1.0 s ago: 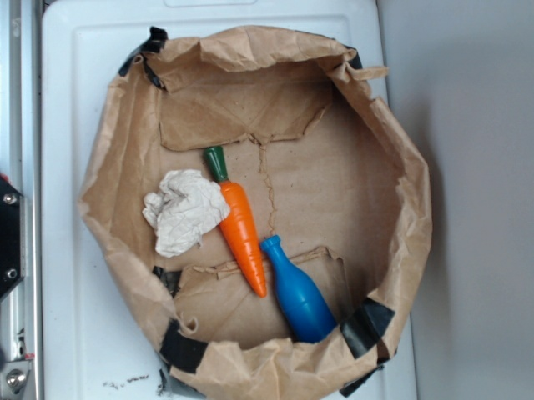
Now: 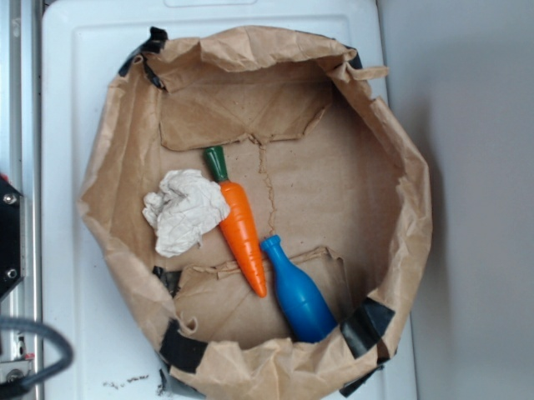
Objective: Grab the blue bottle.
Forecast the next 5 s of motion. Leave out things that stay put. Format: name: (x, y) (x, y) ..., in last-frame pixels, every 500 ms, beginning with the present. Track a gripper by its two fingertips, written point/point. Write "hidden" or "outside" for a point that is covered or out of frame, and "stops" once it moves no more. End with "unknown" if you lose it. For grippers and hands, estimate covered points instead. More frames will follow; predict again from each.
blue plastic bottle: (302, 300) (302, 300) (302, 300) (302, 300) (302, 300) (302, 300) (302, 300) (302, 300) (302, 300) (303, 314) (300, 332)
black robot gripper: outside outside outside outside (167, 205)/(234, 206) (240, 195)/(307, 200) (249, 182)/(314, 192) (231, 190)/(290, 207) (235, 233)/(290, 254) (253, 275)/(307, 293) (263, 296)/(314, 308)

